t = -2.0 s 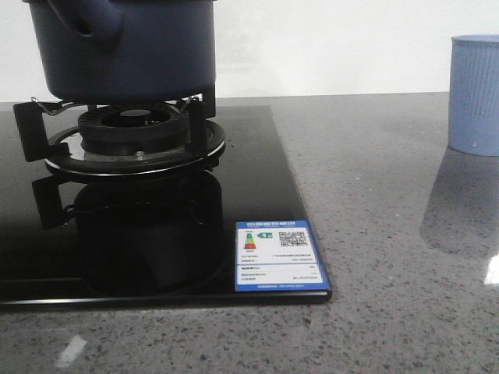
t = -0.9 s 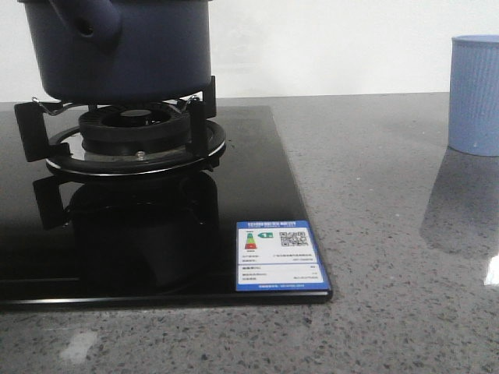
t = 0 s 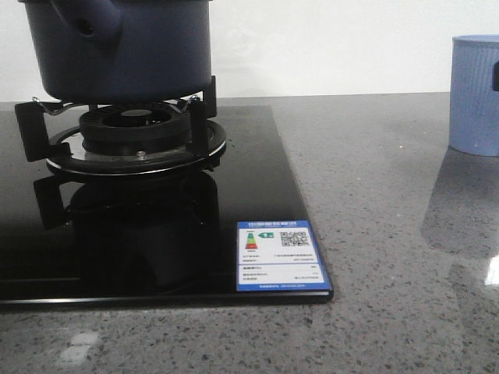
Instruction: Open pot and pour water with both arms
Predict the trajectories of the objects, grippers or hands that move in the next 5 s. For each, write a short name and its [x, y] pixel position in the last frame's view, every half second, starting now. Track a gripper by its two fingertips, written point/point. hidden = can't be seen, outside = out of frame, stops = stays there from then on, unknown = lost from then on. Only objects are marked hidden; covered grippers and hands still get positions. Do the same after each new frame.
light blue ribbed cup: [478, 96] [478, 96] [478, 96] [478, 95] [464, 44] hidden hidden hidden hidden hidden hidden
right gripper: [494, 78]/[497, 76] [458, 96]/[497, 88] [443, 104]/[494, 94] [442, 103]/[492, 95] [424, 54]/[480, 48] outside outside outside outside outside outside

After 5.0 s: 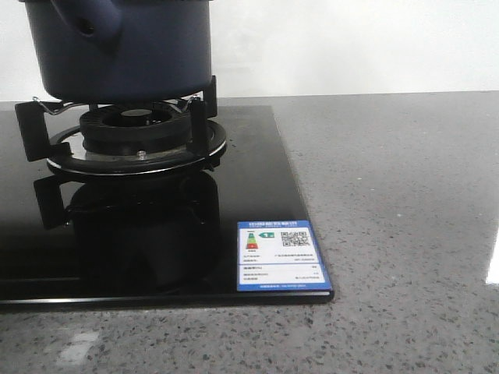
light blue ribbed cup: hidden hidden hidden hidden hidden hidden [482, 66] [474, 83] [472, 89] stops
right gripper: outside outside outside outside outside outside [456, 82]/[495, 76] [445, 99]/[491, 91] [444, 102]/[491, 94] [458, 99]/[497, 92] outside

